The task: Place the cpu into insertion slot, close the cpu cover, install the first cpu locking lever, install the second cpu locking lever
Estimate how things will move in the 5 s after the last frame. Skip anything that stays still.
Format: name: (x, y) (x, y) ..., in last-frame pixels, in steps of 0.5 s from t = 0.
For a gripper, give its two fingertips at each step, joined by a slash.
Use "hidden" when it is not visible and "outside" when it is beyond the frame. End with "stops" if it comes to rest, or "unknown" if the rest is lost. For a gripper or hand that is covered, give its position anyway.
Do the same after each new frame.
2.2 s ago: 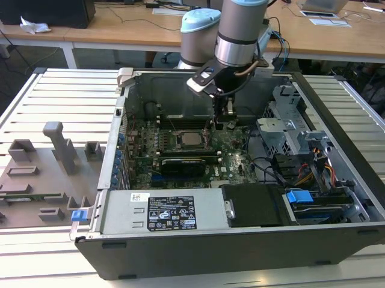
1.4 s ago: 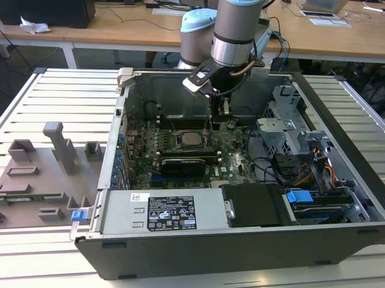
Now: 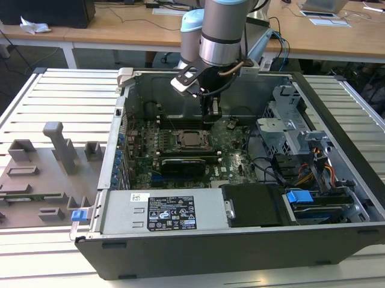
gripper: (205, 129)/(205, 129) (202, 129)/(202, 129) (199, 129)/(199, 129) (197, 129)/(197, 129) (194, 129)/(194, 129) (191, 129)/(191, 129) (190, 130)/(190, 130) (186, 133)/(186, 133) (182, 135)/(182, 135) (181, 136)/(181, 136) (180, 138)/(180, 137)

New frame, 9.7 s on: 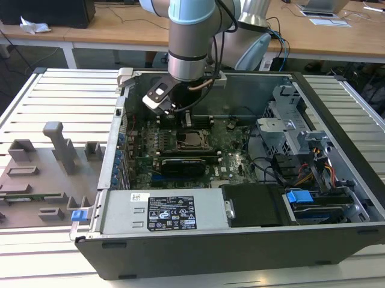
gripper: (181, 139)/(181, 139) (191, 139)/(191, 139) (195, 138)/(195, 138) (194, 133)/(194, 133) (190, 136)/(190, 136) (184, 137)/(183, 137) (179, 138)/(179, 138) (177, 138)/(177, 138) (177, 138)/(177, 138) (179, 137)/(179, 137) (187, 138)/(187, 138)

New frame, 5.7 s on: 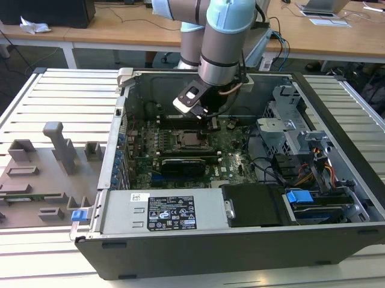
gripper: (202, 138)/(201, 138) (203, 132)/(203, 132) (200, 135)/(200, 135) (194, 140)/(194, 139) (188, 141)/(188, 141) (181, 143)/(181, 143) (180, 142)/(180, 141) (180, 140)/(180, 140) (182, 139)/(182, 139) (187, 138)/(187, 138) (193, 137)/(193, 136)

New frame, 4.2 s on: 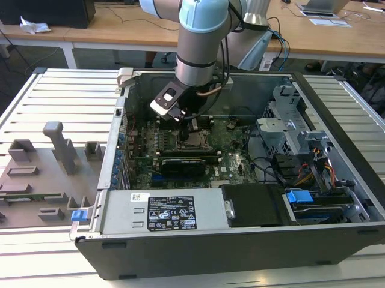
gripper: (184, 139)/(184, 138) (191, 138)/(191, 137) (194, 134)/(194, 134) (195, 127)/(195, 127) (195, 120)/(195, 120) stops

